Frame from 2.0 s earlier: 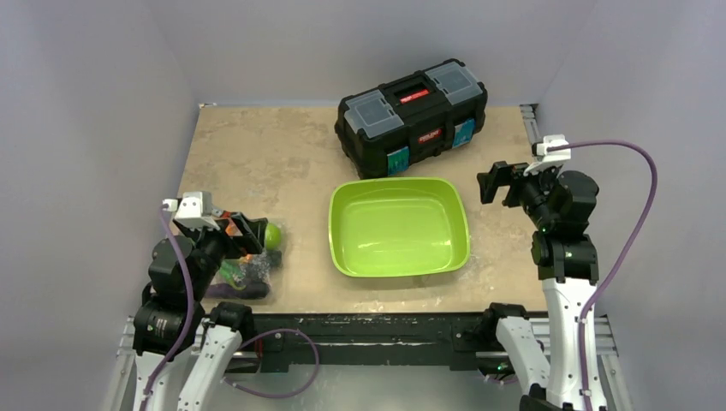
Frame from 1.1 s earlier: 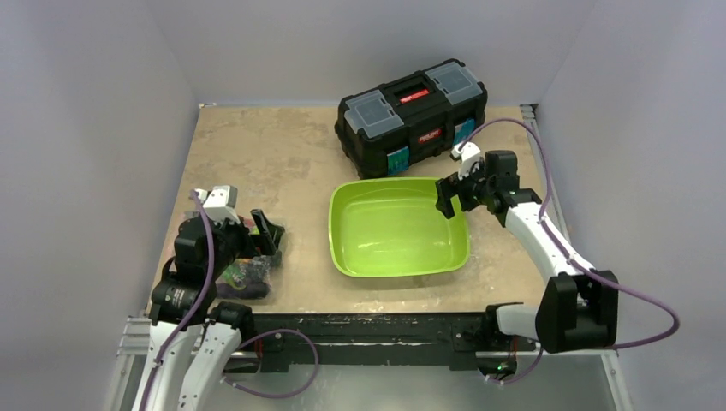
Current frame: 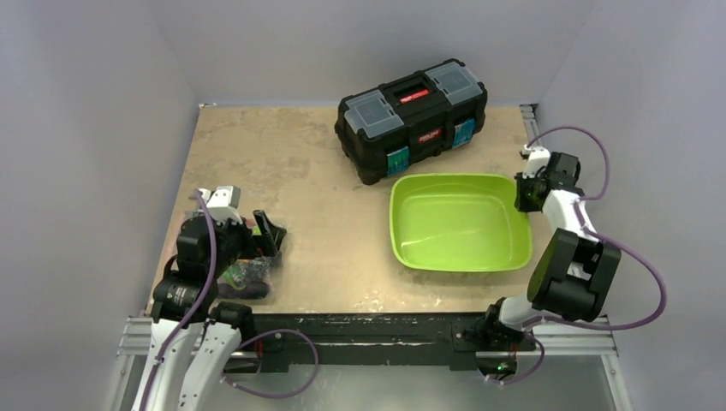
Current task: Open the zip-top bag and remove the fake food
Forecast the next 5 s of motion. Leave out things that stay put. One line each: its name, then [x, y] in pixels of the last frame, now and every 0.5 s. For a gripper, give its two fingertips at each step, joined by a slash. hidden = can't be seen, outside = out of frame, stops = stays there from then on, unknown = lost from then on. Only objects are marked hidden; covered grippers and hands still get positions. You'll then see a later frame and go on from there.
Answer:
clear zip-top bag of fake food: [236, 259] [236, 259] [238, 259] [265, 259] [297, 259] [314, 260] [315, 259] [316, 258] [318, 257] [325, 238] [334, 236]
robot's left gripper: [252, 230]/[284, 230] [259, 232]/[294, 233] [254, 240]/[278, 243] [273, 249]/[274, 249] [346, 248]/[347, 249] [322, 225]/[353, 235] [252, 239]/[281, 226] [265, 235]/[278, 225] [278, 224]/[278, 224] [294, 190]/[294, 190] [321, 193]/[322, 193]
robot's right gripper: [518, 204]/[521, 204] [503, 187]/[535, 177] [450, 201]/[472, 183] [447, 206]/[467, 187] [447, 207]/[467, 187] [447, 208]/[466, 188] [446, 211]/[466, 190] [446, 213]/[464, 192] [446, 213]/[464, 192] [441, 222]/[453, 197] [418, 218]/[416, 186]

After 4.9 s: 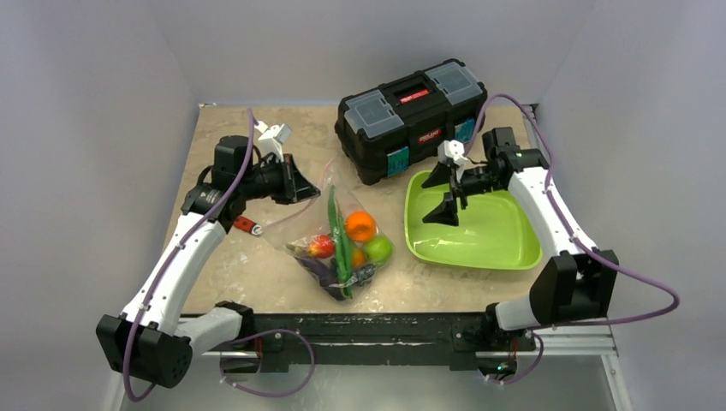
clear zip-top bag of fake food: [334, 235] [337, 241] [339, 242] [342, 244] [343, 249] [346, 249] [354, 242] stops
robot's left gripper: [319, 191]/[319, 191] [332, 203]/[332, 204] [337, 210]/[337, 210] [342, 214]/[342, 214] [340, 208]/[341, 208] [284, 197]/[313, 213] [273, 227]/[303, 238] [294, 229]/[318, 242] [302, 227]/[325, 241] [307, 225]/[329, 240] [317, 220]/[322, 224]
robot's right gripper: [422, 219]/[421, 187] [406, 203]/[402, 169] [404, 196]/[399, 161] [366, 205]/[355, 170] [353, 192]/[352, 189] [365, 190]/[365, 188] [381, 189]/[381, 188] stops

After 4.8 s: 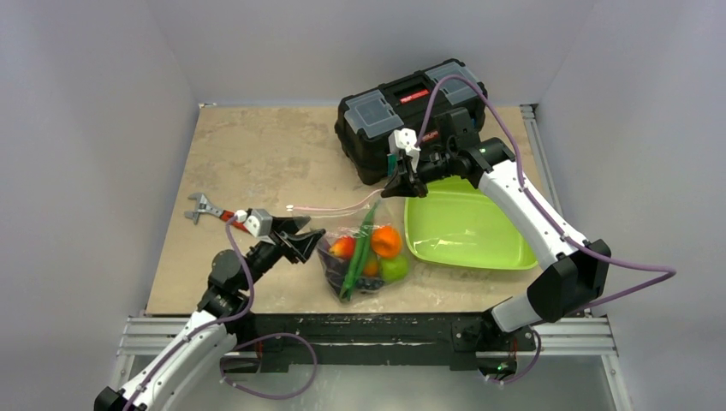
robot's left gripper: [310, 217]/[324, 229] [319, 221]/[320, 221] [328, 210]/[329, 210] [330, 212]/[330, 212] [329, 213]/[329, 214] [329, 215]/[329, 216] [308, 207]/[328, 232] [309, 209]/[329, 236] [321, 200]/[337, 223] [332, 199]/[342, 220] [339, 211]/[340, 211]
robot's right gripper: [381, 195]/[381, 193] [381, 197]/[380, 184] [335, 208]/[332, 190] [329, 197]/[329, 187] [327, 194]/[328, 184] [333, 199]/[333, 197] [356, 189]/[356, 187] [357, 205]/[357, 203] [356, 206]/[356, 204] [356, 205]/[355, 203] [348, 206]/[346, 199]

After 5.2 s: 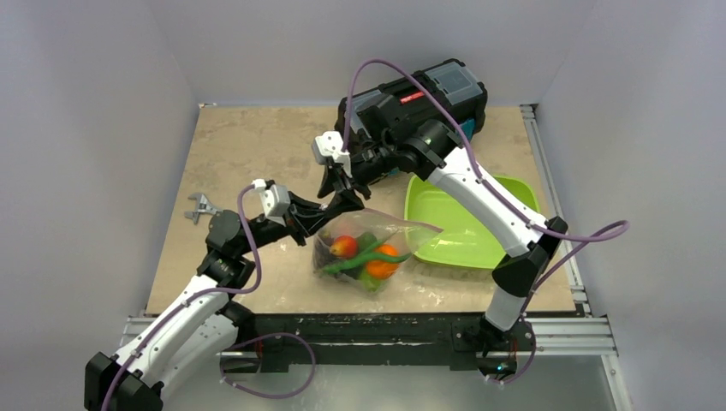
clear zip-top bag of fake food: [368, 246] [366, 245] [356, 243] [353, 243] [349, 244] [348, 244] stops
robot's left gripper: [340, 209]/[340, 209] [336, 208]/[336, 209] [323, 207]/[323, 208] [316, 211]/[316, 211] [311, 213]/[312, 214] [310, 213]/[310, 214] [308, 214]/[309, 215] [306, 214]/[307, 214] stops
robot's right gripper: [325, 212]/[320, 197] [323, 207]/[322, 205] [329, 204]/[329, 201] [355, 202]/[355, 200] [368, 203]/[367, 201] [370, 203]/[370, 201] [373, 203]/[373, 201] [379, 203]/[379, 201] [383, 203]/[382, 200] [390, 202]/[390, 199] [402, 201]/[402, 199]

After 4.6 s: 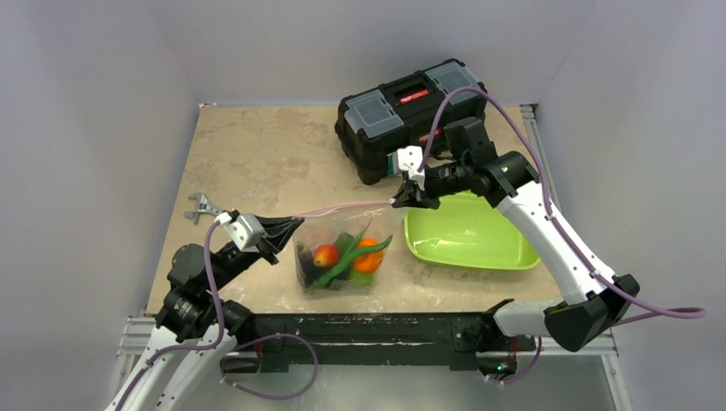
robot's left gripper: [302, 215]/[302, 215] [301, 215]/[301, 216] [305, 214]/[305, 214] [307, 213]/[308, 214] [308, 214]/[309, 214] [309, 214]/[310, 215] [313, 219]/[314, 219] [271, 191]/[298, 224] [311, 186]/[331, 203] [316, 193]/[328, 204] [318, 193]/[327, 201]
robot's right gripper: [394, 202]/[394, 199] [405, 202]/[405, 200] [404, 215]/[402, 190] [385, 227]/[378, 200] [374, 228]/[368, 204] [367, 217]/[367, 216] [364, 214]/[364, 212] [359, 199]/[359, 198] stops

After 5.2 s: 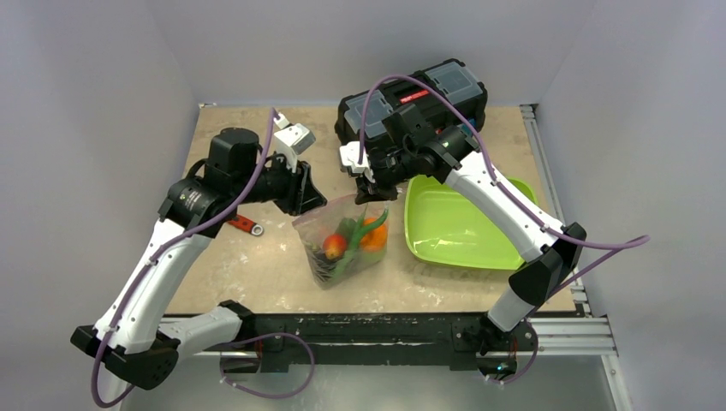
clear zip-top bag of fake food: [345, 237] [345, 237] [345, 237] [345, 237] [345, 237] [345, 237] [345, 235] [346, 233] [342, 228] [324, 192] [335, 221]
robot's left gripper: [320, 194]/[326, 200] [326, 198]/[331, 203] [332, 212]/[334, 214] [328, 212]/[329, 212] [330, 211]/[331, 212] [332, 213]/[332, 214] [333, 214]/[334, 215] [333, 212]/[333, 213] [327, 202]/[327, 202] [311, 159]/[312, 160] [334, 216]/[334, 217]
robot's right gripper: [356, 202]/[356, 201] [356, 203]/[356, 202] [356, 205]/[356, 203] [356, 210]/[355, 207] [362, 222]/[358, 202] [369, 228]/[361, 200] [377, 225]/[369, 195] [389, 216]/[382, 185] [396, 212]/[390, 180] [402, 212]/[397, 180] [399, 225]/[394, 196]

